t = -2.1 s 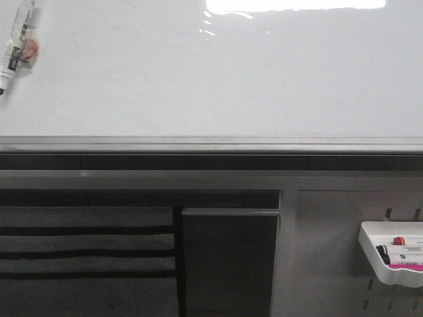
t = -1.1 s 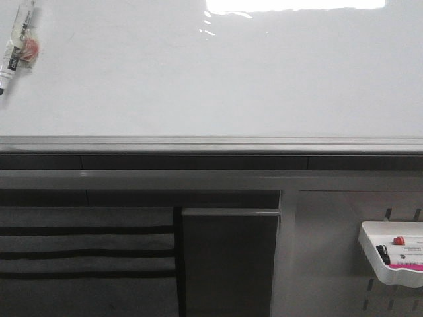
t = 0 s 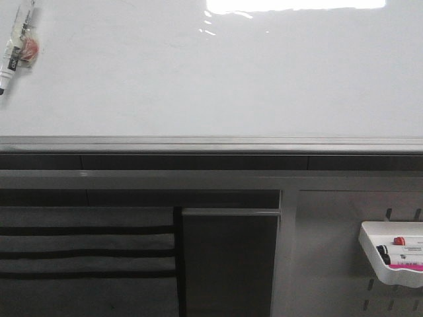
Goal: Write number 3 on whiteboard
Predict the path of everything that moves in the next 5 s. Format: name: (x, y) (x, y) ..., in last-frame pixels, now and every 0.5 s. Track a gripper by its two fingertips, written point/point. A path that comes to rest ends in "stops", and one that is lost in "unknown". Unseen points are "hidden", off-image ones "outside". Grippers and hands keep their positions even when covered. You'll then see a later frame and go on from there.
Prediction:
black marker with taped red magnet: (17, 42) (17, 42) (17, 42) (17, 42) (17, 42) (17, 42) (17, 42) (24, 34) (30, 25) (51, 9) (59, 9)
left gripper: outside outside outside outside outside (21, 66)/(13, 34) (36, 73)/(30, 49) (30, 70)/(21, 45) (25, 68)/(12, 42) (43, 59)/(29, 30) (51, 62)/(38, 32)
right gripper: outside outside outside outside (380, 34)/(422, 45) (368, 29)/(414, 44) (367, 30)/(414, 44) (375, 22)/(417, 36) (382, 15)/(421, 29) (336, 22)/(354, 9) outside

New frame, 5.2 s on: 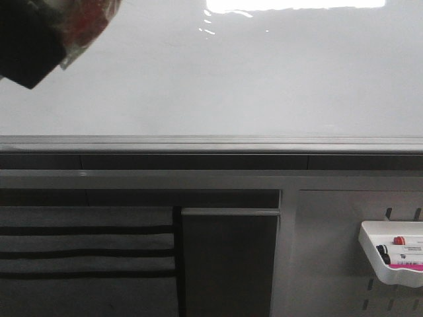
black marker with taped red magnet: (63, 9) (63, 9) (63, 9) (64, 9) (65, 8) (107, 6) (254, 3) (390, 11) (320, 3) (266, 4) (252, 12)
left gripper: (54, 63)/(41, 33) (54, 63)/(41, 33) (55, 63)/(41, 33) (55, 63)/(42, 33) (55, 63)/(42, 32) (42, 44)/(29, 21) outside outside outside outside outside
right gripper: outside outside outside outside outside outside outside (422, 5)/(418, 0) outside (280, 1)/(268, 0) (273, 10)/(260, 4)

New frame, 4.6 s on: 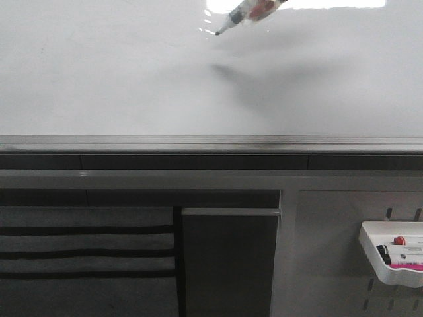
black marker with taped red magnet: (256, 5) (251, 14) (260, 60) (256, 67) (265, 18) (285, 1) (304, 5) (253, 4) (202, 2) (170, 1) (169, 1)
right gripper: (280, 1)/(268, 0) (271, 12)/(258, 5) (278, 57)/(264, 49) (274, 66)/(258, 55) (291, 22)/(271, 9) outside outside outside outside outside outside

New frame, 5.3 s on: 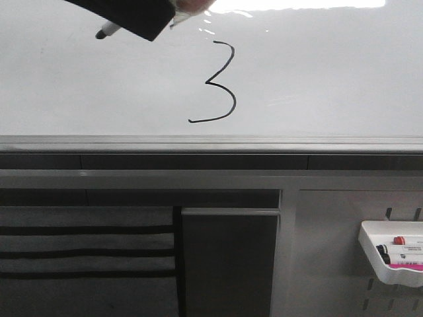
black marker with taped red magnet: (171, 0) (50, 3) (17, 58) (13, 61) stops
left gripper: (165, 24)/(156, 1) (56, 20)/(48, 4) (33, 66)/(17, 74) (35, 85)/(32, 70) outside outside outside outside outside outside outside

